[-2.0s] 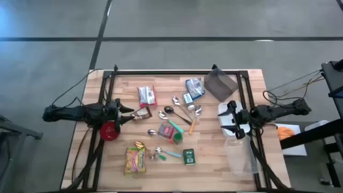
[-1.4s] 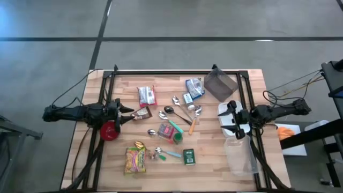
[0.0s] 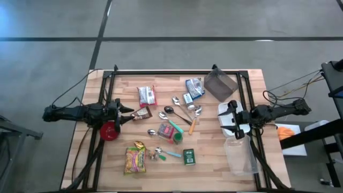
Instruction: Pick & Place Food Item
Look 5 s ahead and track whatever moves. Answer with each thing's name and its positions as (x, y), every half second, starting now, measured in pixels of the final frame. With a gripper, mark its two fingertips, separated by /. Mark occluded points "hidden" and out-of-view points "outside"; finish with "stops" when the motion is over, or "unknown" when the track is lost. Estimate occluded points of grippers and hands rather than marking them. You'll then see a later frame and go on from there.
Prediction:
robot's left gripper: (134, 111)/(135, 117) (134, 111)/(135, 117) (133, 104)/(134, 111) (133, 100)/(133, 104) (137, 103)/(137, 107) (136, 99)/(136, 102) stops
robot's right gripper: (220, 127)/(217, 116) (224, 110)/(224, 100) (219, 105)/(221, 99) (213, 105)/(215, 103) (210, 101)/(214, 101) (208, 100)/(211, 102) (198, 100)/(202, 105) (193, 94)/(199, 100) (194, 93)/(199, 99) (200, 91)/(205, 97) (196, 91)/(201, 97)

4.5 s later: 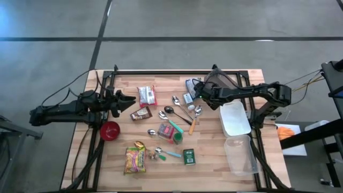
blue and white snack bag: (195, 88) (195, 88) (194, 88) (194, 86) (194, 82) (197, 78) (207, 75) (215, 73) (216, 75) (215, 77) (215, 78)
robot's right gripper: (200, 91)/(205, 97) (196, 91)/(201, 97) (199, 91)/(201, 93) (199, 92)/(199, 92) (197, 86)/(197, 86) (204, 79)/(204, 79) (215, 72)/(215, 72) (224, 69)/(224, 68) (222, 68)/(222, 68) (218, 74)/(218, 74) (224, 70)/(223, 69)

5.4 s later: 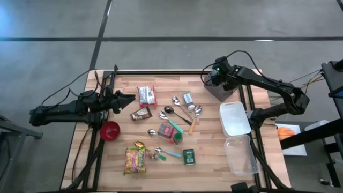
robot's left gripper: (136, 96)/(136, 98) (135, 95)/(135, 98) (135, 95)/(135, 98) (135, 95)/(135, 98) (136, 96)/(136, 98) (140, 99)/(142, 102) stops
robot's right gripper: (221, 71)/(221, 71) (215, 73)/(215, 73) (216, 74)/(216, 74) (214, 76)/(214, 70) (212, 75)/(219, 69) (202, 97)/(210, 93) (188, 106)/(195, 102) (186, 106)/(194, 102) (187, 109)/(194, 105) stops

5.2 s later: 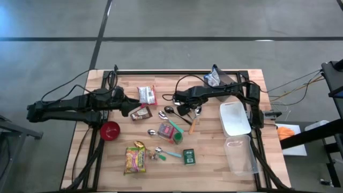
white-capped spice bottle: hidden (186, 104) (184, 106) (182, 106) (180, 106) (179, 106) (179, 106) (175, 101) (172, 93) (171, 87) (170, 84)
robot's left gripper: (140, 101)/(142, 104) (141, 104)/(143, 103) (152, 104)/(154, 101) (161, 107)/(164, 102) (168, 110)/(173, 104) (172, 112)/(176, 107) (172, 111)/(175, 108) (171, 106)/(172, 104) (169, 95)/(168, 93) (169, 89)/(167, 87) (168, 88)/(166, 86)
robot's right gripper: (188, 109)/(194, 106) (188, 110)/(191, 105) (185, 113)/(187, 107) (183, 115)/(184, 109) (181, 116)/(183, 109) (181, 116)/(182, 109) (181, 117)/(182, 110) (179, 117)/(182, 105) (176, 102)/(181, 91) (173, 96)/(178, 83) (173, 92)/(178, 78)

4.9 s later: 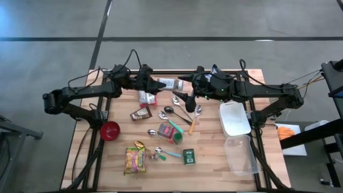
white-capped spice bottle: (170, 84) (170, 84) (170, 85) (169, 85) (176, 85) (194, 91) (210, 95) (223, 102) hidden hidden hidden
robot's left gripper: (168, 88)/(166, 86) (168, 88)/(166, 85) (168, 88)/(166, 86) (169, 89)/(165, 84) (168, 90)/(164, 86) (166, 90)/(165, 87) (163, 83)/(161, 82) (157, 81)/(154, 81) (153, 81)/(149, 81) (152, 83)/(149, 83) (148, 83)/(144, 84)
robot's right gripper: (173, 92)/(178, 78) (173, 92)/(178, 80) (174, 90)/(177, 82) (174, 90)/(177, 83) (181, 91)/(185, 84) (198, 95)/(202, 89) (212, 100)/(217, 96) (226, 106)/(232, 102) (229, 112)/(235, 109) (230, 113)/(236, 111) (225, 112)/(232, 110)

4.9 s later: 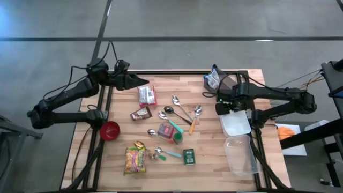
robot's left gripper: (149, 82)/(145, 84) (148, 84)/(145, 85) (148, 85)/(145, 86) (148, 85)/(146, 86) (148, 86)/(146, 87) (148, 89)/(146, 91) (144, 91)/(143, 94) stops
robot's right gripper: (226, 112)/(233, 110) (225, 112)/(231, 110) (220, 112)/(230, 108) (221, 111)/(232, 107) (215, 107)/(226, 104) (200, 116)/(210, 111) (192, 117)/(203, 116) (193, 117)/(204, 118) (192, 117)/(202, 118) (193, 115)/(201, 115) (194, 118)/(198, 118)

